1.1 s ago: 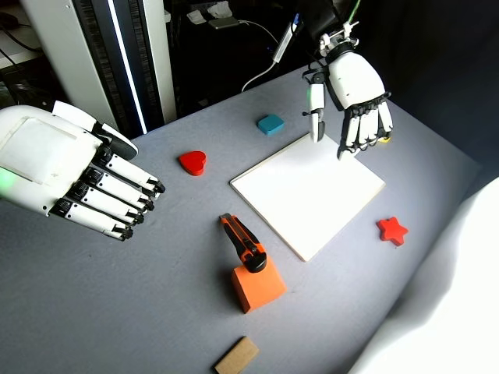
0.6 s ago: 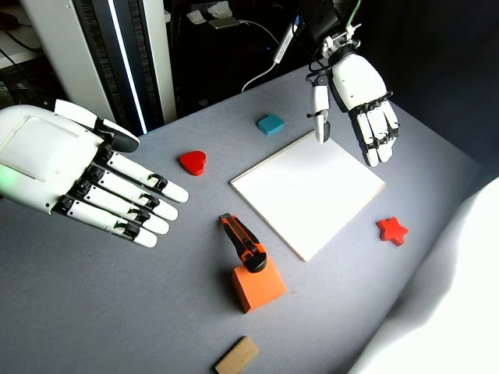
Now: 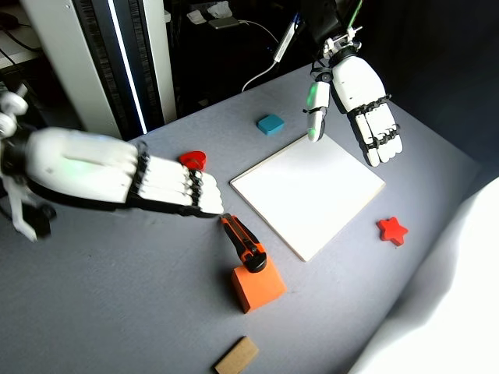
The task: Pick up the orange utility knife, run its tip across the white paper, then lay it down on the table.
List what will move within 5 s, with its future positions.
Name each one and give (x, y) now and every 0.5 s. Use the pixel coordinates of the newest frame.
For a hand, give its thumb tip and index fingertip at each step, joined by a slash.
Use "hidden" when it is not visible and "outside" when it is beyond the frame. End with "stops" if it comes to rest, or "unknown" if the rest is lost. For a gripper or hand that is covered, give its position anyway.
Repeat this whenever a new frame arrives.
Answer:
orange and black utility knife: (244, 243) (244, 243) (244, 243) (244, 243) (244, 243) (244, 243) (251, 234) (233, 235) (249, 223) (272, 201) (292, 171)
orange cube: (258, 284) (258, 284) (258, 284) (258, 284) (258, 284) (258, 284) (260, 284) (227, 308) (214, 320) stops
left robot hand: (142, 189)/(215, 181) (167, 220)/(241, 199) (193, 251)/(266, 217) (216, 252)/(286, 223) (225, 251)/(292, 224) (228, 257)/(292, 231) (241, 249)/(270, 227) (235, 260)/(232, 231) (254, 245)/(248, 220) (283, 234)/(268, 206) (303, 199)/(285, 177)
right robot hand: (313, 141)/(373, 165) (304, 142)/(363, 169) (295, 143)/(352, 172) (289, 143)/(345, 175) (288, 143)/(345, 175) (290, 145)/(346, 176) (291, 146)/(347, 176) (291, 146)/(347, 178) (291, 146)/(346, 177) (305, 149)/(360, 176) (325, 152)/(381, 174)

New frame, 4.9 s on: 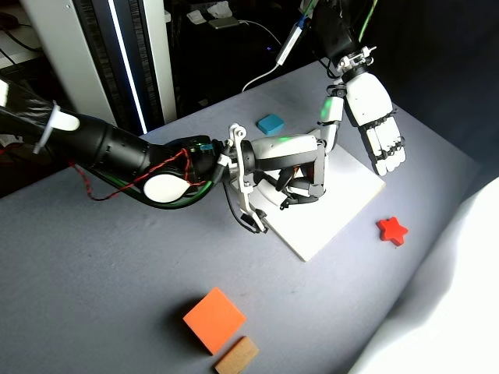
orange and black utility knife: (289, 172) (304, 165) (298, 169) (289, 179) (278, 189) (256, 190) (243, 207) (232, 229) (226, 242) stops
left robot hand: (300, 201)/(281, 178) (317, 192)/(297, 171) (309, 195)/(291, 175) (300, 206)/(282, 185) (289, 217)/(271, 196) (269, 218)/(253, 194) (246, 227)/(243, 206) (224, 240)/(236, 222) (199, 234)/(222, 225) (171, 202)/(196, 207) (143, 170)/(170, 189)
right robot hand: (324, 152)/(380, 175) (328, 152)/(383, 174) (330, 153)/(384, 174) (330, 153)/(384, 175) (330, 153)/(384, 175) (328, 154)/(384, 178) (309, 153)/(365, 181) (285, 151)/(341, 185) (269, 149)/(317, 183) (263, 146)/(294, 174) (257, 143)/(271, 164)

